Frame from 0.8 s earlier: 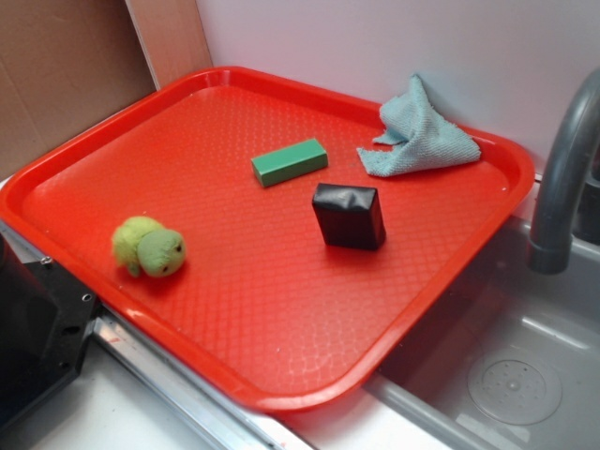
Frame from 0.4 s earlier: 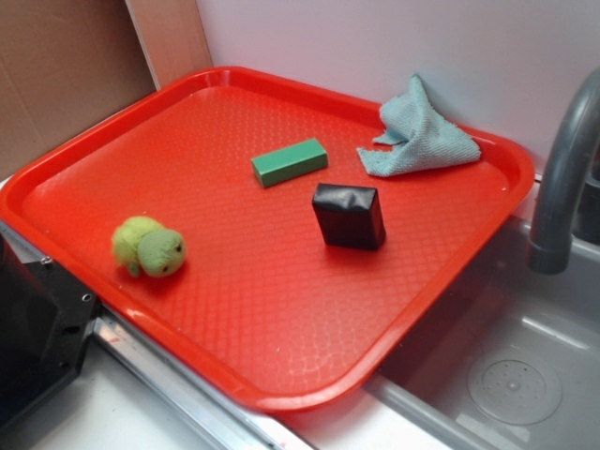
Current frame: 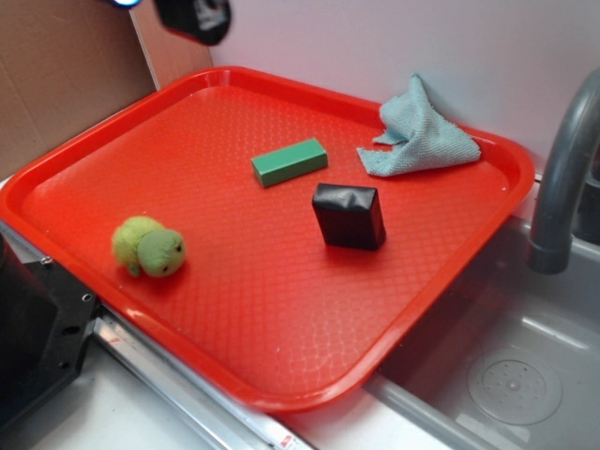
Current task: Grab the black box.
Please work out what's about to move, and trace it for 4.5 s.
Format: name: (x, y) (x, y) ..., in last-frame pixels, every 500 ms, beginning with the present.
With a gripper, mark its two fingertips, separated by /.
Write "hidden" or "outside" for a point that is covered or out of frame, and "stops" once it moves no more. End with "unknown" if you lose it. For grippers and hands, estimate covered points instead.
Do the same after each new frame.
black box: (349, 217) (349, 217) (349, 217) (349, 217) (349, 217) (349, 217) (349, 217) (349, 217) (327, 165) (249, 68)
robot's right gripper: (142, 4)/(206, 27) (199, 29)/(267, 51) (223, 51)/(288, 73) (337, 103)/(401, 135) (390, 111)/(408, 177) (388, 151)/(386, 214) (373, 178)/(368, 238) (369, 210)/(363, 254) (352, 191)/(351, 226) (237, 33)/(260, 52)

